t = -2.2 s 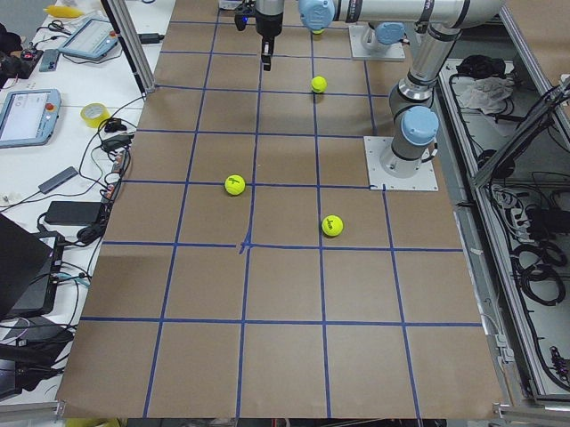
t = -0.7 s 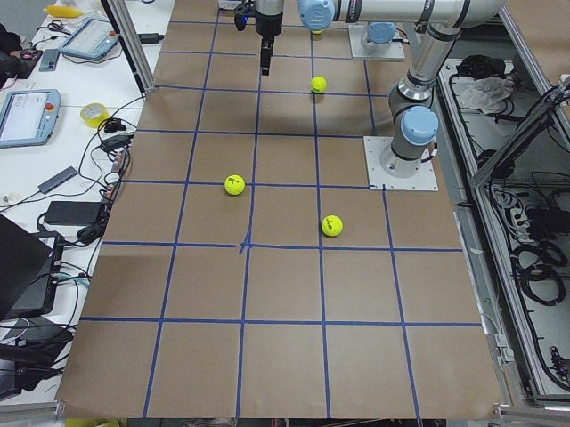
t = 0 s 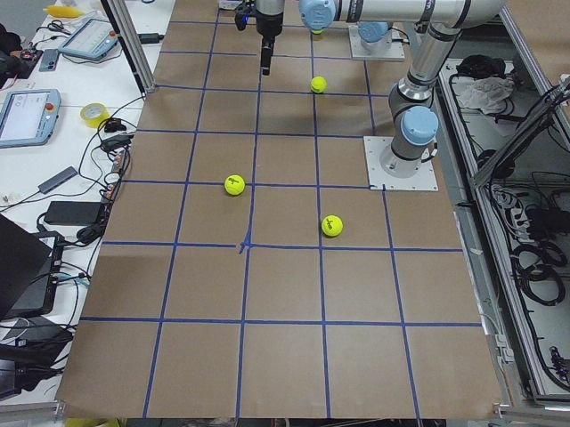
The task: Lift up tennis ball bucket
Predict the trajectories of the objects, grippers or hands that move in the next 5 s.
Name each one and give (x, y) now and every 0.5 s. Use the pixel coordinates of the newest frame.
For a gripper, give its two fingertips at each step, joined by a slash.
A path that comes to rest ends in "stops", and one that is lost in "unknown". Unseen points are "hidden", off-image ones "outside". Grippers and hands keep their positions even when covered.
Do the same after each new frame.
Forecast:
white tennis ball can: (233, 3) (233, 3) (233, 3) (233, 3) (233, 2) (233, 1) (227, 2) (224, 15) (223, 35) (228, 54) (239, 71)
robot's right gripper: outside outside (224, 6)/outside (222, 8)/outside (224, 10)/(225, 1) (224, 7)/outside (218, 10)/(216, 3) (213, 23)/(204, 16) (218, 46)/(205, 40) (232, 74)/(216, 71) (245, 89)/(228, 88)

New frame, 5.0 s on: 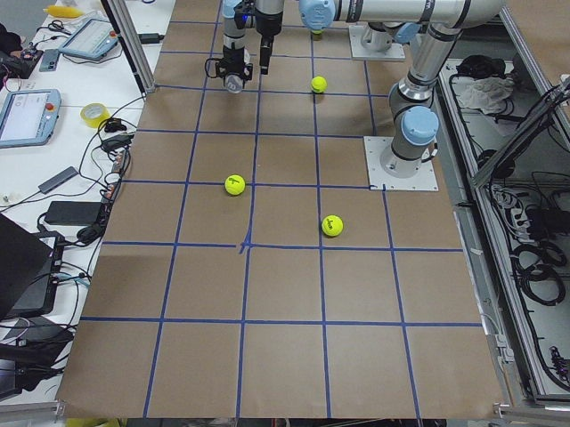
white tennis ball can: (239, 70) (244, 78) (248, 85) (243, 89) (235, 93) (227, 97) (225, 97) (223, 96) stops
robot's left gripper: (264, 75)/(267, 58) (254, 77)/(257, 60) (254, 79)/(257, 62) (255, 82)/(258, 64) (255, 84)/(258, 67) (255, 91)/(257, 71) (226, 96)/(227, 73) (207, 110)/(206, 86) (208, 116)/(204, 93) (219, 117)/(213, 96) (224, 112)/(218, 93)
robot's right gripper: (244, 89)/(227, 87) (253, 100)/(237, 99) (257, 104)/(240, 103) (260, 108)/(241, 107) (253, 98)/(232, 96) (237, 62)/(216, 58) (245, 24)/(225, 21) outside outside outside outside

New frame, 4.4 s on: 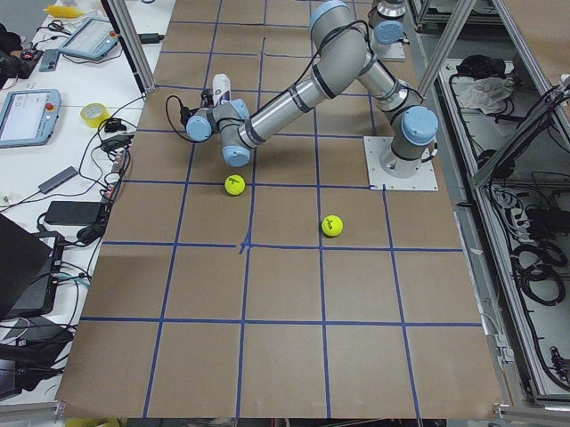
white tennis ball can: (222, 96) (221, 95) (220, 93) (216, 71) (212, 50) (212, 49) (216, 64) (219, 78) (223, 83) (225, 81) (228, 79)
robot's left gripper: (218, 118)/(212, 96) (223, 113)/(217, 94) (221, 99)/(217, 88) (212, 57)/(212, 57) (210, 34)/(210, 33) (219, 42)/(219, 42) (225, 57)/(225, 56) (225, 64)/(225, 64) (225, 68)/(226, 67) (222, 69)/(229, 57) (221, 57)/(230, 43)

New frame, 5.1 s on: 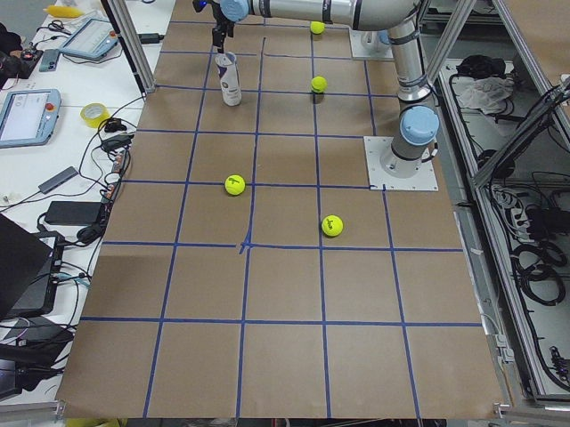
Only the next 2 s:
robot's left gripper: (222, 54)/(231, 39) (243, 38)/(250, 22) (278, 37)/(282, 21) (282, 42)/(284, 24) (273, 53)/(275, 35)

